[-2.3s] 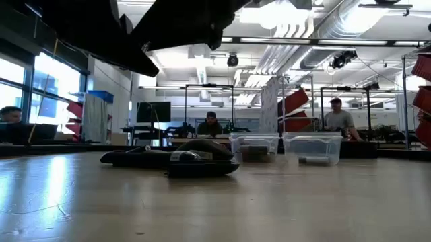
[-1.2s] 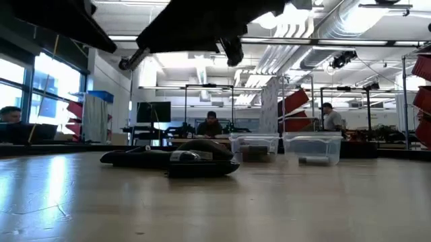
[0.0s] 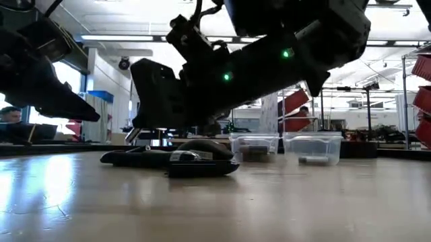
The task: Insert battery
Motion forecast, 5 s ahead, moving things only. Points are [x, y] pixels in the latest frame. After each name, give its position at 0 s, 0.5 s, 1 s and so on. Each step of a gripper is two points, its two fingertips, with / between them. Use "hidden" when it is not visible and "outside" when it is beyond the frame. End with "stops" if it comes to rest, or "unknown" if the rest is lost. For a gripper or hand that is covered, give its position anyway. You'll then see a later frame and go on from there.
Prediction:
black battery: [133, 136] [135, 147] stops
left gripper: [100, 116]/[96, 120] [101, 114]/[98, 119] [101, 114]/[98, 119] [101, 114]/[98, 119] [101, 114]/[98, 119] [96, 120]/[93, 124] [95, 122]/[91, 126] [117, 110]/[114, 122] [156, 58]/[154, 71] [130, 113]/[132, 113] [116, 134]/[121, 131]
right gripper: [133, 122]/[139, 128] [134, 136]/[141, 141] [134, 139]/[141, 144] [133, 140]/[141, 145] [129, 97]/[135, 100] [137, 65]/[141, 70] [132, 52]/[136, 57] [137, 39]/[141, 45] [175, 40]/[179, 45] [162, 108]/[166, 111] [156, 126]/[160, 130]

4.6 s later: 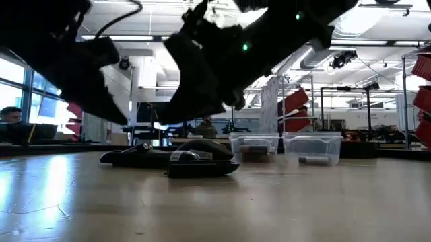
left gripper: [125, 124]/[127, 121] [114, 137]/[119, 133] [103, 151]/[112, 146] [92, 164]/[104, 158] [93, 164]/[105, 158] [94, 164]/[106, 158] [95, 164]/[106, 158] [95, 162]/[108, 157] stops
right gripper: [160, 121]/[163, 124] [155, 128]/[159, 131] [151, 134]/[154, 137] [146, 141]/[150, 144] [144, 140]/[149, 143] [142, 141]/[146, 144] [139, 145]/[144, 148] [137, 146]/[141, 150] [138, 148]/[143, 151] [138, 146]/[143, 150] [138, 127]/[143, 131]

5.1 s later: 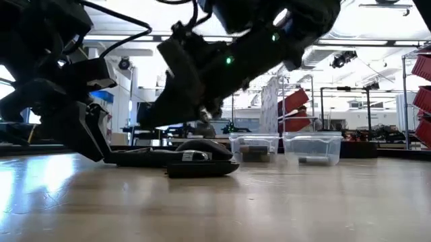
black battery cover: [203, 169] [203, 169] [203, 169] [203, 169] [203, 169] [203, 169] [203, 169] [201, 168] [192, 166] [187, 166] [182, 167]
left gripper: [97, 161]/[110, 157] [98, 160]/[110, 157] [107, 156]/[116, 153] [111, 155]/[119, 151] [113, 152]/[121, 149] [131, 97]/[133, 99] [138, 78]/[136, 83] [138, 94]/[135, 99] [141, 85]/[139, 89] [137, 93]/[134, 98] [133, 101]/[130, 106]
right gripper: [138, 122]/[143, 126] [153, 146]/[157, 149] [150, 146]/[154, 150] [146, 147]/[150, 151] [152, 128]/[157, 132] [181, 103]/[186, 108] [193, 134]/[197, 130] [187, 172]/[191, 162] [175, 167]/[179, 159] [174, 157]/[178, 154] [173, 146]/[177, 148]

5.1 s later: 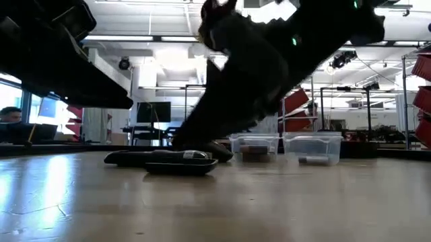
black battery cover: [181, 167] [181, 166] [182, 165] [159, 84] [143, 25] hidden hidden hidden hidden hidden hidden
left gripper: [133, 102]/[129, 108] [133, 103]/[129, 109] [133, 104]/[129, 110] [121, 95]/[116, 101] [132, 43]/[98, 69] outside outside outside outside outside outside
right gripper: [172, 144]/[177, 147] [174, 158]/[178, 155] [176, 173]/[180, 163] [155, 85]/[166, 92] [135, 24]/[147, 39] outside outside outside outside outside outside

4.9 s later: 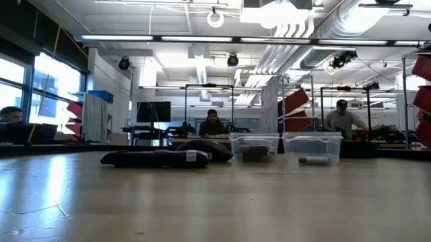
black battery cover: hidden hidden [129, 78] [122, 140] [125, 147] [128, 151] [129, 151] [130, 151] [130, 151] [129, 154] [129, 155]
left gripper: outside outside [137, 75]/[150, 69] [133, 139]/[145, 131] [138, 146]/[149, 138] [142, 151]/[153, 144] [145, 152]/[154, 146] [145, 152]/[155, 146] [145, 152]/[156, 146] [144, 153]/[152, 147] [148, 144]/[153, 139]
right gripper: outside outside [192, 78]/[207, 87] [179, 103]/[196, 110] [178, 102]/[196, 110] stops

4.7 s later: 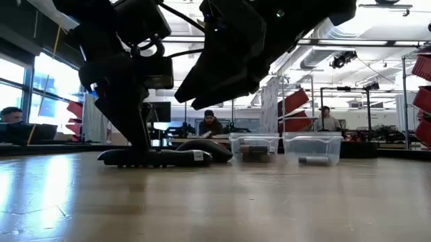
black battery cover: [129, 155] [129, 155] [129, 155] [129, 155] [129, 155] [132, 155] [134, 155] [134, 155] [134, 155] [136, 155] [145, 155]
left gripper: [144, 154]/[151, 148] [150, 138]/[155, 133] [150, 131]/[154, 127] [140, 138]/[145, 135] [137, 144]/[142, 141] [142, 148]/[147, 146] [150, 150]/[154, 147] [159, 142]/[163, 139] [154, 113]/[157, 110] [106, 145]/[111, 142] [121, 157]/[126, 153]
right gripper: [176, 99]/[194, 108] [177, 101]/[194, 108] [175, 107]/[190, 113] [170, 122]/[179, 126] [167, 134]/[172, 137] [167, 145]/[172, 147] [168, 148]/[173, 150] [167, 143]/[172, 145] [168, 123]/[173, 125] [183, 138]/[188, 141] [186, 139]/[191, 143]

